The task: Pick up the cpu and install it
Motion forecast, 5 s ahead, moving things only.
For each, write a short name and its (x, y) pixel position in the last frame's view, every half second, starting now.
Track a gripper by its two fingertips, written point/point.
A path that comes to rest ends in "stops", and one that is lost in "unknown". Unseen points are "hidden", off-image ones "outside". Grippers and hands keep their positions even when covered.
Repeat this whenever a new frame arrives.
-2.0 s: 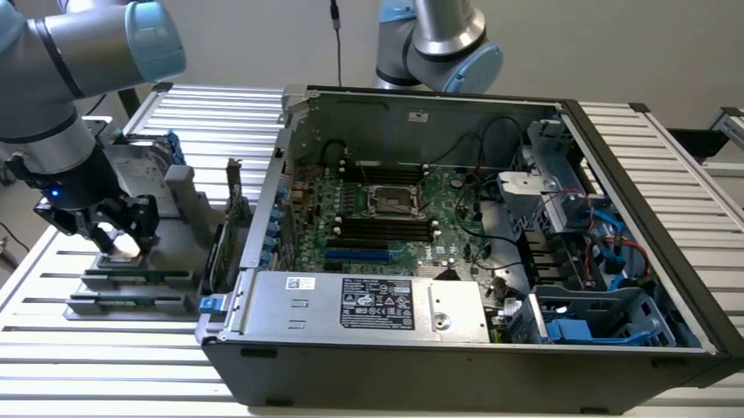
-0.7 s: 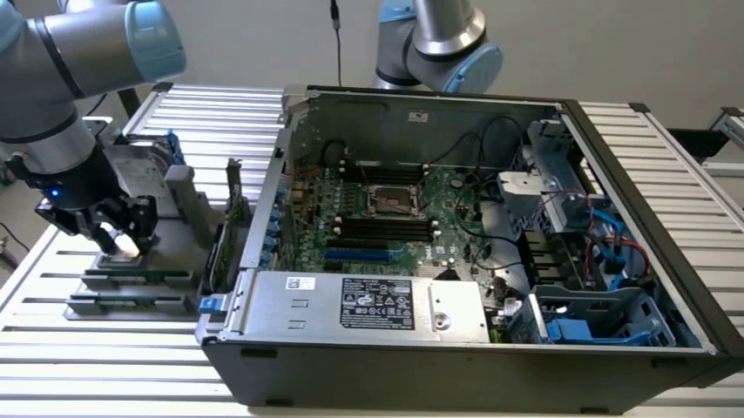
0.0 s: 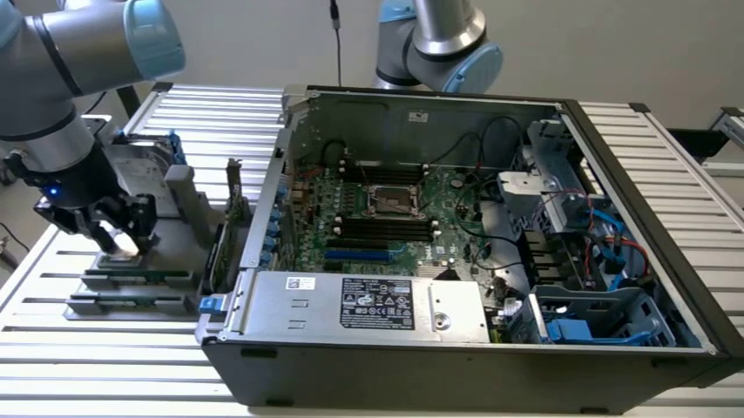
silver square CPU: (124, 245) (122, 243) (117, 235) (110, 225) (105, 213) (102, 201) (107, 189) (116, 178) (130, 170) (143, 163) (157, 155)
gripper: (144, 251)/(113, 251) (143, 248)/(111, 248) (138, 239)/(105, 239) (132, 229)/(98, 228) (127, 217)/(92, 217) (127, 205)/(91, 205) (130, 193)/(93, 192) (138, 181)/(100, 180) (149, 169)/(110, 168) (162, 158)/(122, 157) (180, 153)/(140, 152)

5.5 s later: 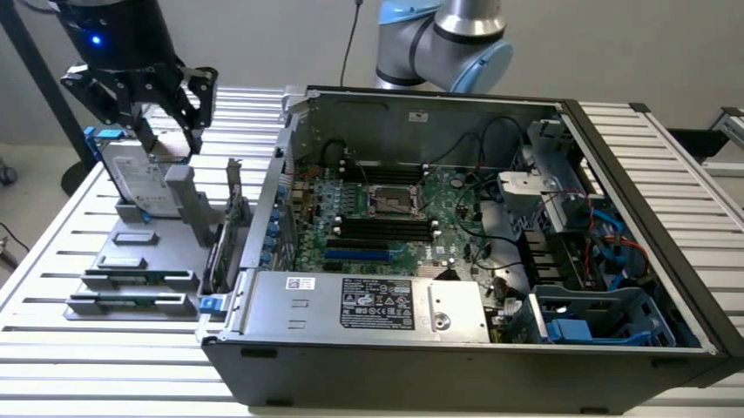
silver square CPU: (171, 147) (190, 145) (209, 142) (228, 140) (247, 138) (267, 137) (286, 137) (304, 137) (317, 137) (329, 136) (341, 136)
gripper: (196, 150)/(157, 149) (215, 145)/(175, 144) (233, 141)/(195, 140) (252, 139)/(213, 138) (270, 139)/(231, 138) (289, 139)/(250, 138) (308, 139)/(270, 138) (325, 139)/(288, 138) (337, 139)/(300, 138) (348, 138)/(312, 138) (359, 139)/(324, 138)

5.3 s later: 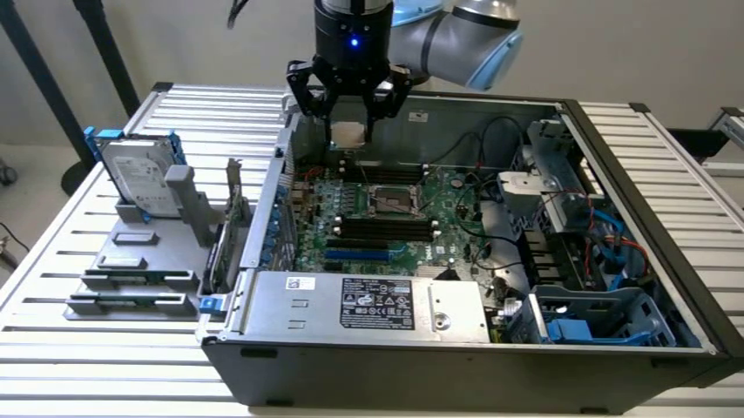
silver square CPU: (348, 136) (360, 138) (373, 141) (386, 143) (389, 146) (391, 148) (392, 150) (393, 152) stops
gripper: (365, 139)/(331, 138) (378, 140)/(345, 140) (392, 143)/(359, 142) (403, 147)/(371, 147) (409, 152)/(377, 151) (410, 154)/(378, 153) (410, 155)/(379, 154) (410, 157)/(380, 156) (410, 159)/(381, 158) stops

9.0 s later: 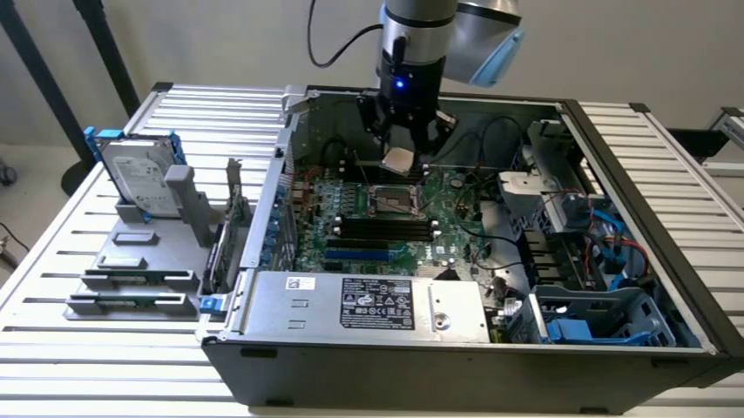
silver square CPU: (398, 161) (398, 162) (398, 163) (398, 164) (398, 165) (398, 166) (399, 168) (398, 170) (398, 172) stops
gripper: (414, 169)/(387, 160) (414, 171)/(388, 160) (414, 172)/(390, 160) (414, 173)/(391, 160) (414, 175)/(393, 160) (413, 177)/(394, 161) (413, 179)/(396, 163) (412, 182)/(397, 165) (411, 185)/(397, 168) (409, 188)/(397, 170) (407, 191)/(397, 173)

